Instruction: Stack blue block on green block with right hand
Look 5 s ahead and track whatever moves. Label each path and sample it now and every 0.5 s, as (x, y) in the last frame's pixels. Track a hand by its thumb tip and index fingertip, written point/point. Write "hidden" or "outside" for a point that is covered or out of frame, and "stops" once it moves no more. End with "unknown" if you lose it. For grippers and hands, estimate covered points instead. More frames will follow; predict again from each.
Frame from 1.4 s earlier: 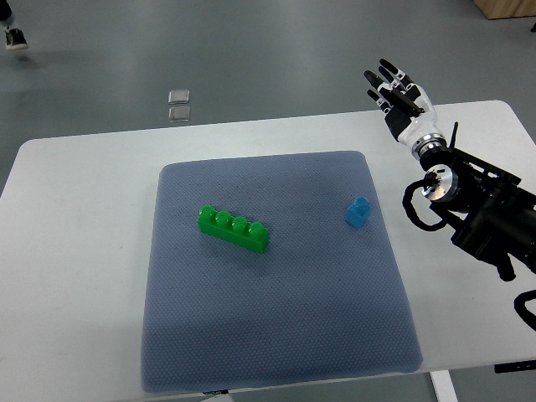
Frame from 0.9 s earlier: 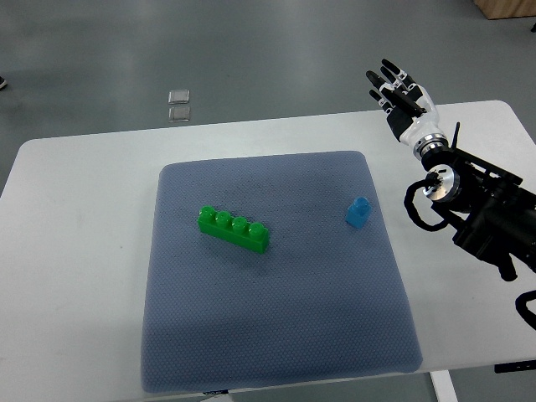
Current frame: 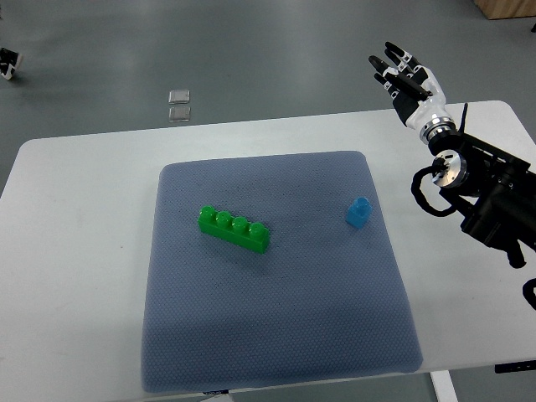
white and black robot hand: (385, 75)/(370, 58) (374, 111)/(352, 93) (362, 146)/(334, 128) (351, 182)/(317, 162) (366, 209)/(333, 192) (371, 216)/(339, 197) (373, 219)/(342, 200) stops

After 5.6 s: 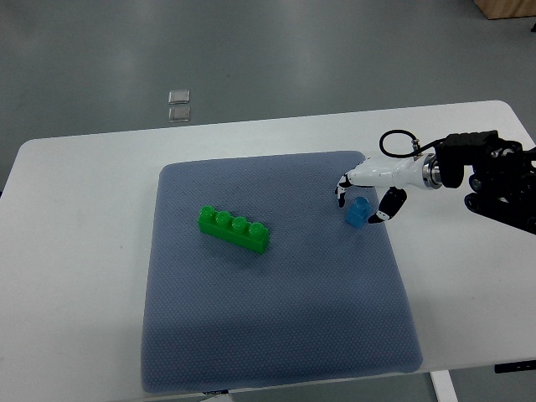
blue block: (358, 213) (357, 211) (355, 210) (348, 201) (310, 177) (261, 197) (236, 209) (234, 213) (237, 214) (233, 216) (232, 218)
white and black robot hand: (369, 221)/(342, 206) (366, 217)/(342, 206) (363, 214)/(343, 207) (355, 205)/(335, 198) (318, 182)/(297, 174) (270, 201)/(247, 196) (245, 213)/(221, 208) (243, 216)/(220, 211) (245, 217)/(223, 212) (242, 219)/(219, 214) (241, 222)/(218, 217)

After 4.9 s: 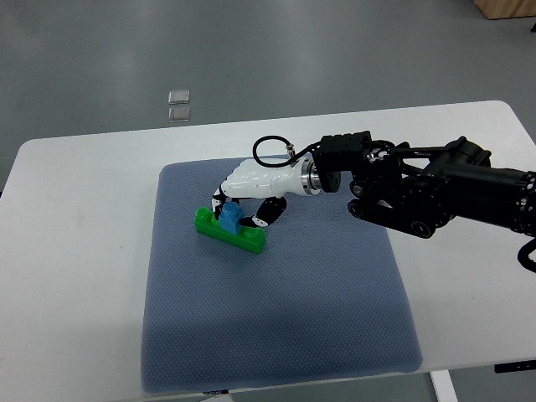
robot's right hand: (238, 229) (242, 228) (238, 235) (241, 233) (242, 234) (241, 239) (242, 236) (241, 237) (237, 232) (235, 226) (235, 217)

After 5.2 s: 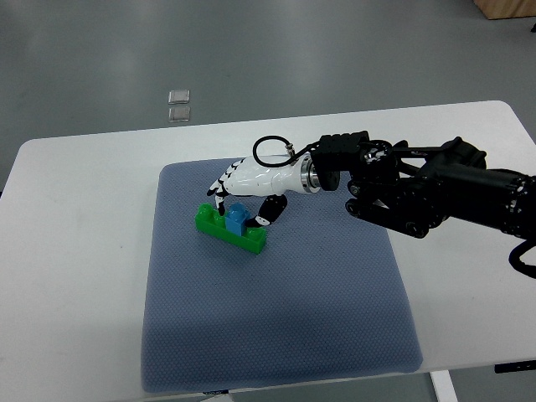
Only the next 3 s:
white and black robot hand: (246, 224)/(222, 214) (253, 224)/(220, 209) (259, 193)/(226, 173) (275, 138)/(260, 108) (303, 100)/(301, 71) (328, 105)/(317, 89) (336, 110)/(326, 92)

